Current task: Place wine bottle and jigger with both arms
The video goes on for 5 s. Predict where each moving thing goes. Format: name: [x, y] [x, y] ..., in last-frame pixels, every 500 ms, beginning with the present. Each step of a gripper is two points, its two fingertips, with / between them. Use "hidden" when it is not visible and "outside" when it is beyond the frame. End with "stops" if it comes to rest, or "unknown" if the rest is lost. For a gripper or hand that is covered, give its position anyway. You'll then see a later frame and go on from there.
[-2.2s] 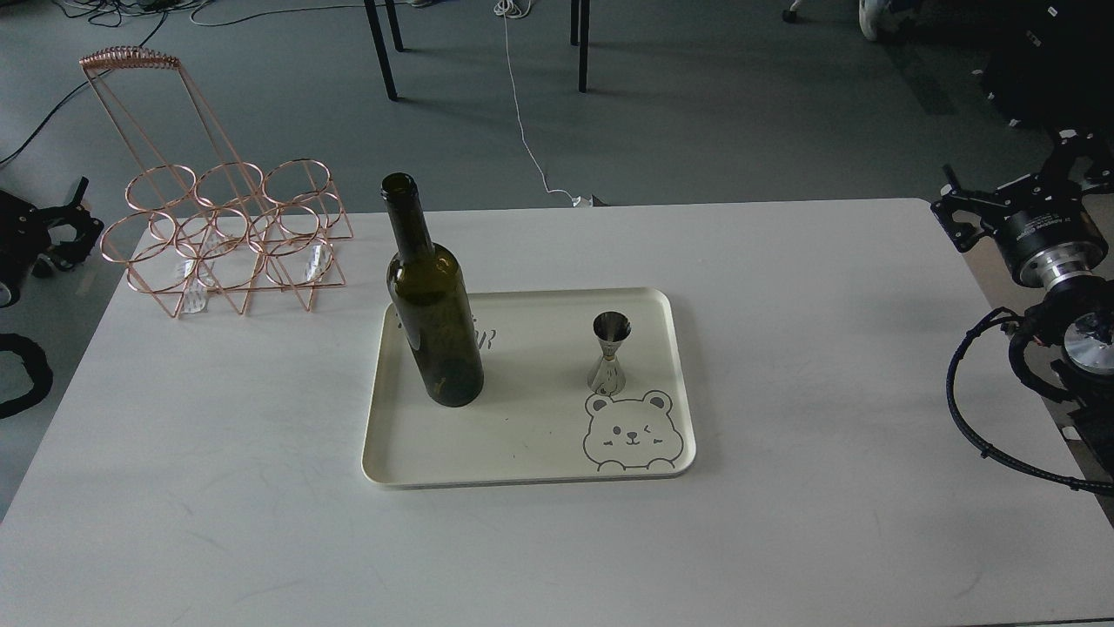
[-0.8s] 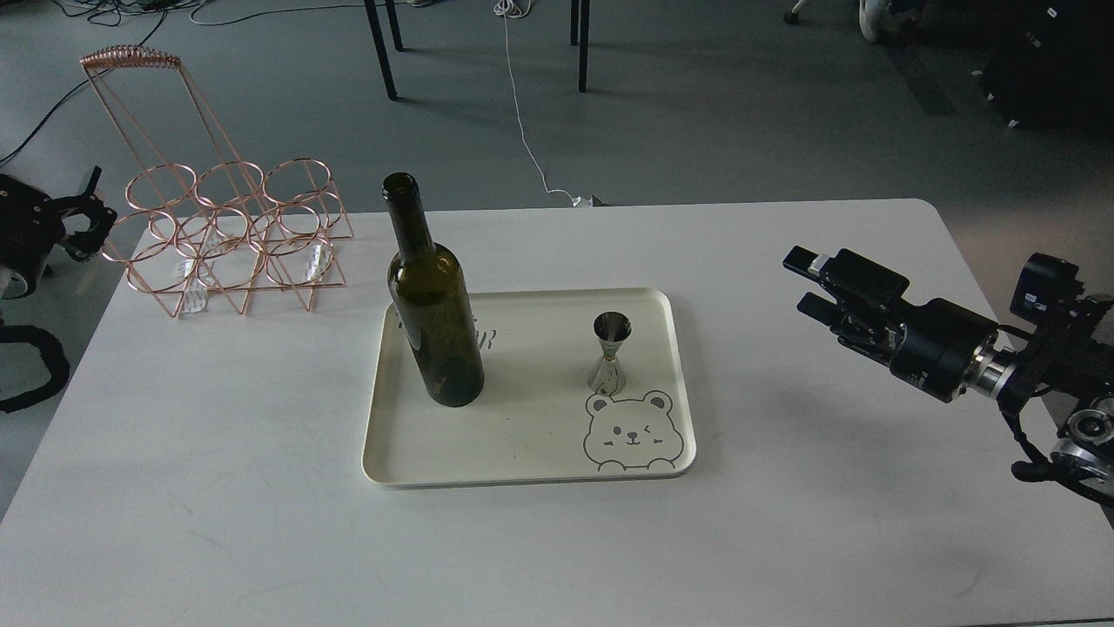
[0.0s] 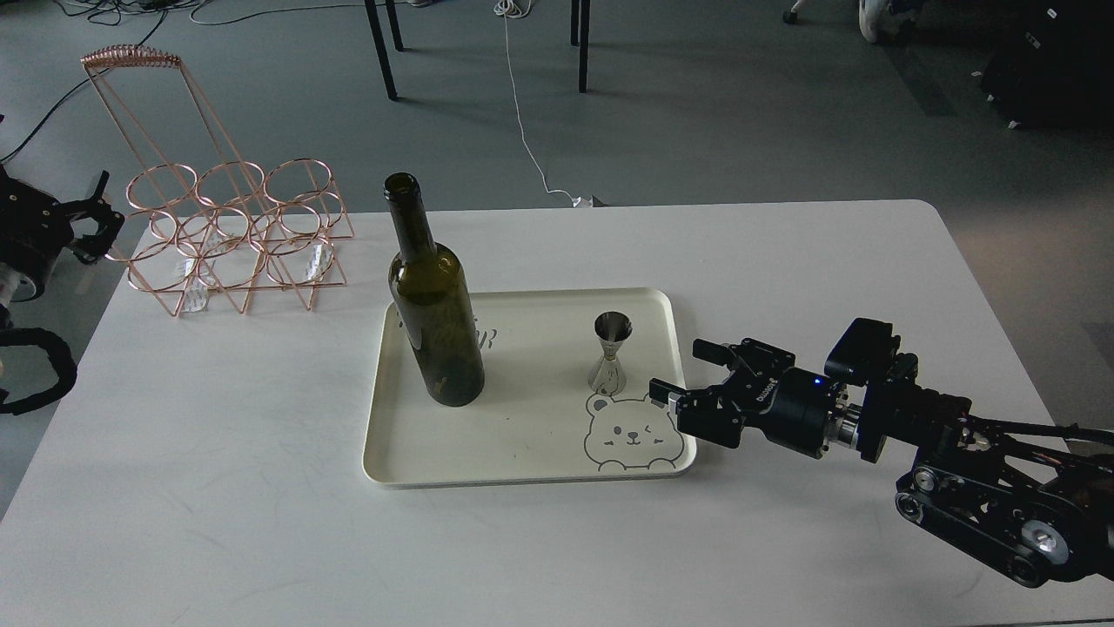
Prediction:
steel jigger: [609, 354] [609, 354] [609, 353] [609, 349] [628, 319] [755, 267] [853, 314] [861, 330] stops
robot's left gripper: outside/[93, 169] outside/[87, 165] outside/[89, 166] outside/[92, 168] outside/[90, 166] outside/[88, 164] outside/[90, 163] outside/[83, 160] outside/[82, 160] outside/[64, 156] outside/[11, 144]
robot's right gripper: [648, 392]/[687, 355] [593, 366]/[628, 328] [589, 361]/[609, 340] [592, 350]/[595, 347] [595, 320]/[596, 319] [758, 248]/[759, 247] [853, 321]/[855, 320] [837, 331]/[867, 320] [846, 366]/[900, 342] [944, 325]/[1006, 319] [1095, 151]/outside

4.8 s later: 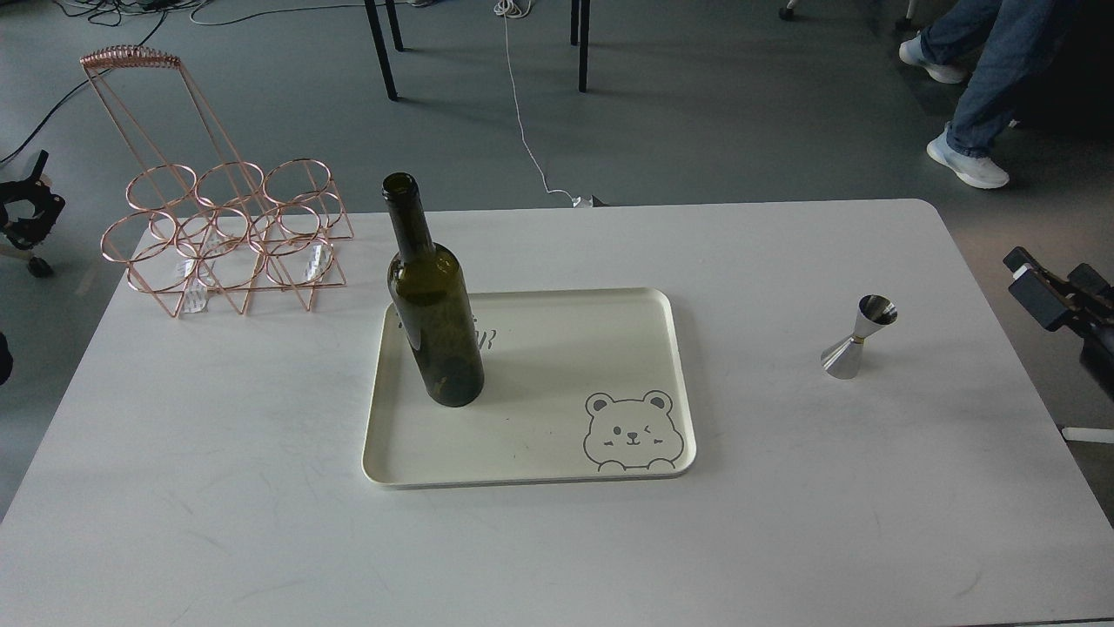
dark green wine bottle: [433, 305] [433, 305] [433, 305] [433, 305] [433, 305] [433, 305] [433, 305] [433, 305] [420, 279] [344, 159] [250, 123]
robot's left gripper: outside/[28, 148] outside/[31, 118] [46, 27]/[113, 112] [188, 5]/[216, 90] [378, 204]/[342, 214] [425, 242]/[375, 212] [444, 251]/[403, 216] [437, 227]/[417, 211] [426, 205]/[417, 197] [309, 43]/[301, 38] outside
robot's right gripper: [1016, 252]/[1075, 269] [1078, 122]/[1083, 181] outside/[1108, 200] outside outside outside outside outside stops

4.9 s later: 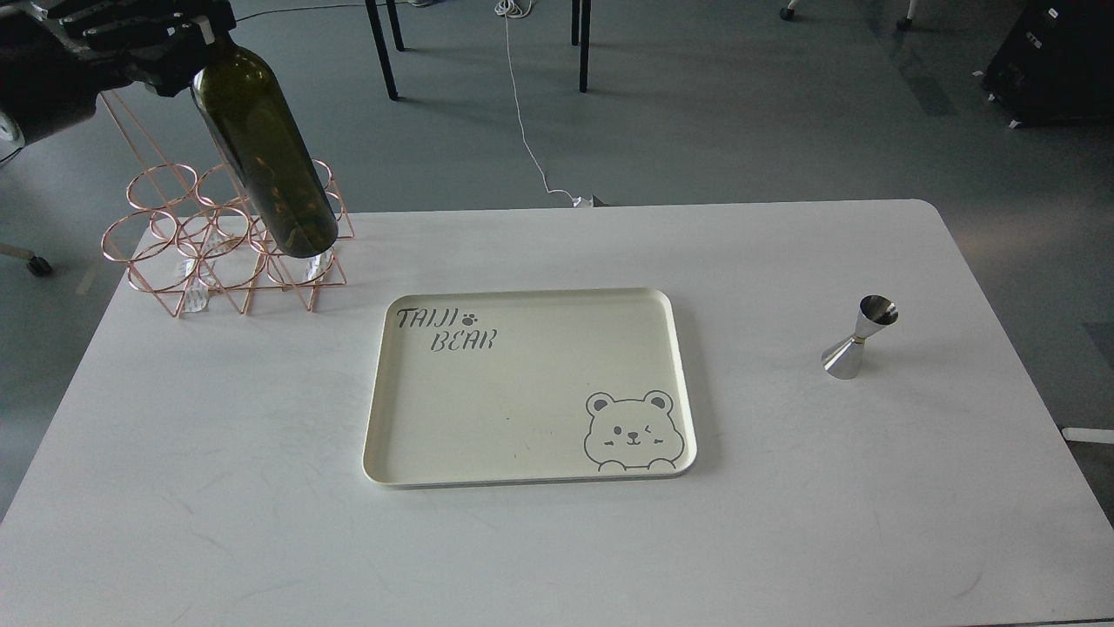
dark green wine bottle: [252, 124] [235, 122] [232, 110] [237, 132] [251, 152] [263, 170] [266, 201] stops
robot's left gripper: outside outside outside [203, 21]/[194, 17] [231, 56]/[220, 51] [247, 71]/[230, 65] [262, 86]/[217, 70] outside outside outside outside/[3, 158]
robot's right gripper: outside outside outside outside outside outside outside outside outside outside outside/[1102, 217]

